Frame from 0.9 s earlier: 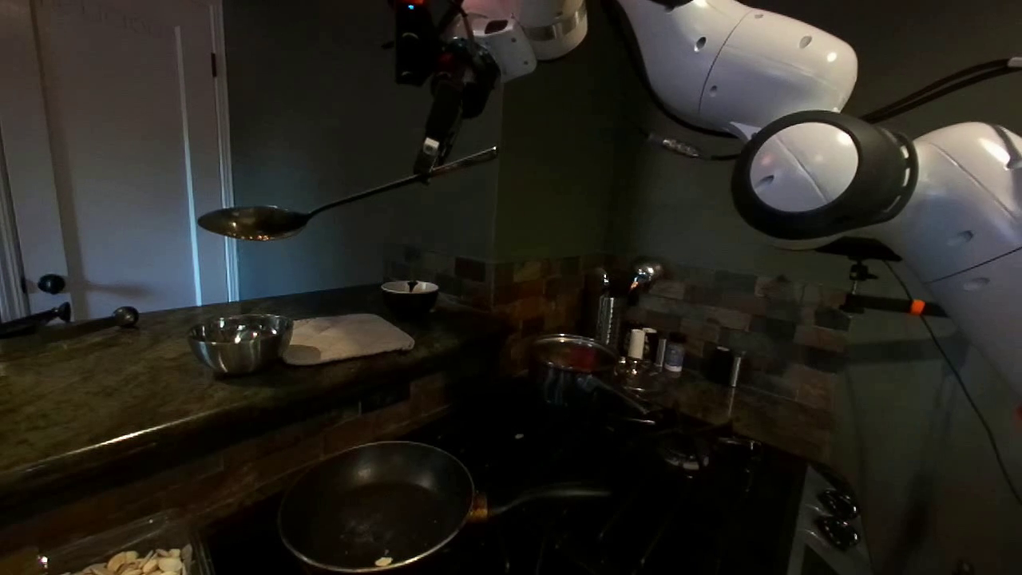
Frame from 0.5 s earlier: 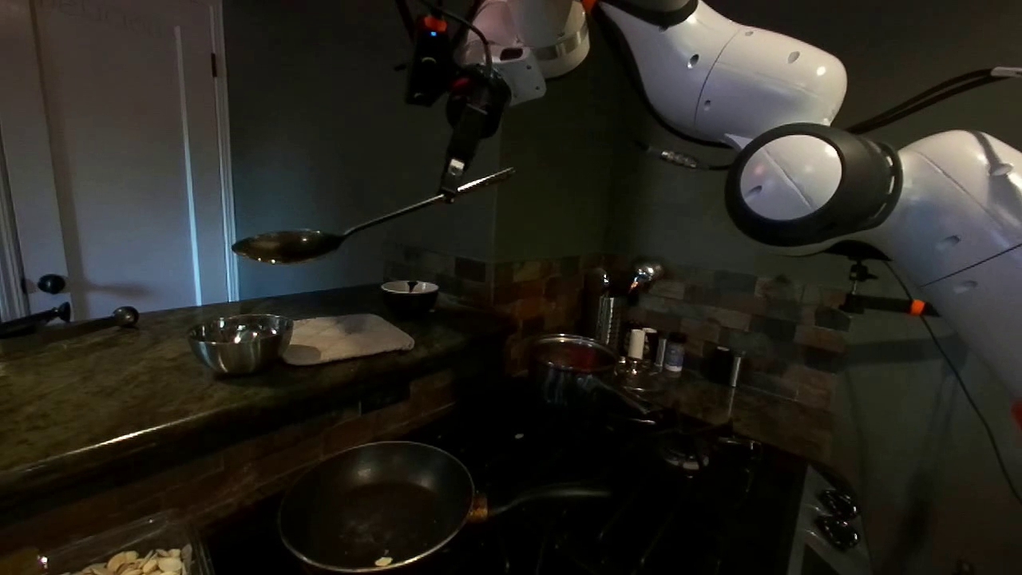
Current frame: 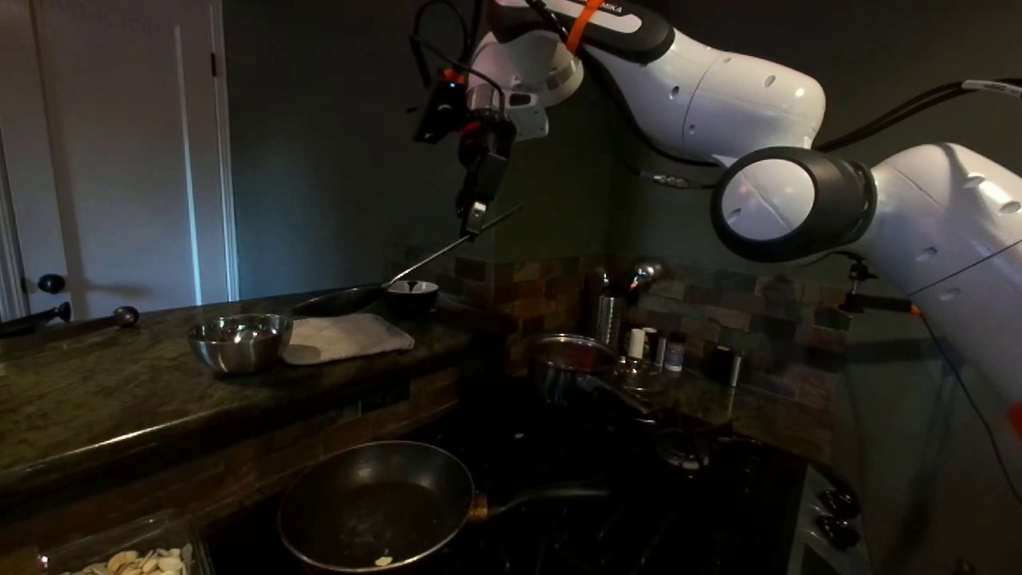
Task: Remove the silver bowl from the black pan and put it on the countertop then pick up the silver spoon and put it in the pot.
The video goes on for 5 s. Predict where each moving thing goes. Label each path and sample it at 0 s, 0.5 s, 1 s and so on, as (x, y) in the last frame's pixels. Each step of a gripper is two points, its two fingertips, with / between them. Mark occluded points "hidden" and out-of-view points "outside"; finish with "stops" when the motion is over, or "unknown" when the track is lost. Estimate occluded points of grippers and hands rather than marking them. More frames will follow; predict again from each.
silver serving spoon: (391, 280) (388, 280) (477, 326) (559, 300) (586, 278) (582, 266) (584, 277) (588, 294) (592, 311) (591, 320) (587, 324)
gripper: (474, 238)/(470, 242) (467, 241)/(464, 245) (534, 265)/(529, 268) (604, 235)/(598, 237) (630, 225)/(624, 227) (621, 224)/(617, 225) (621, 230)/(617, 230) (631, 251)/(627, 252) (629, 267)/(624, 268) (622, 277)/(618, 278) (615, 281)/(611, 282)

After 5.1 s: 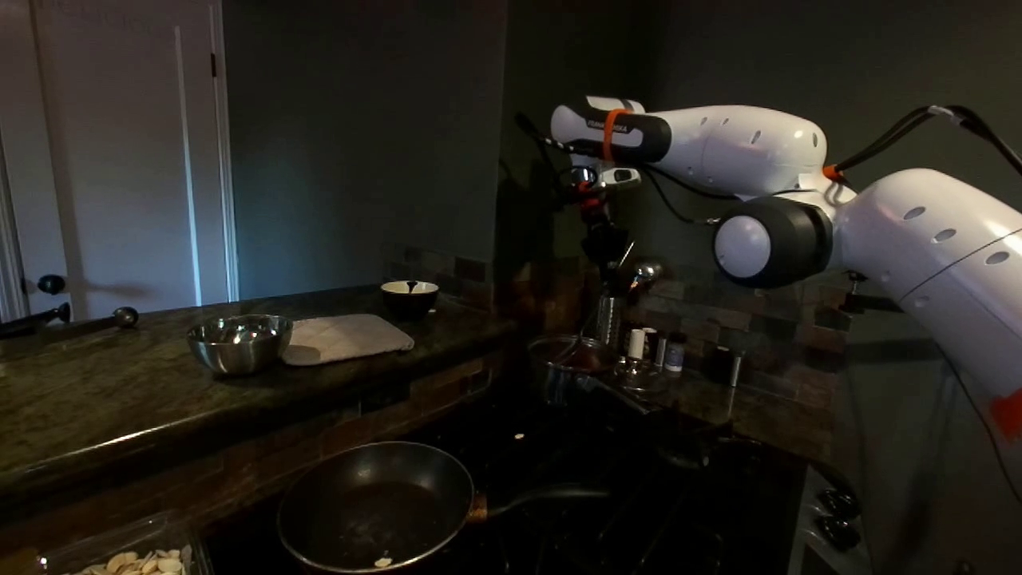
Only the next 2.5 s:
silver serving spoon: (586, 324) (589, 327) (600, 340) stops
gripper: (614, 282)/(610, 282) (610, 290)/(606, 291) (610, 295)/(604, 296) (616, 288)/(597, 292) (656, 248)/(627, 259) (671, 189)/(639, 204)

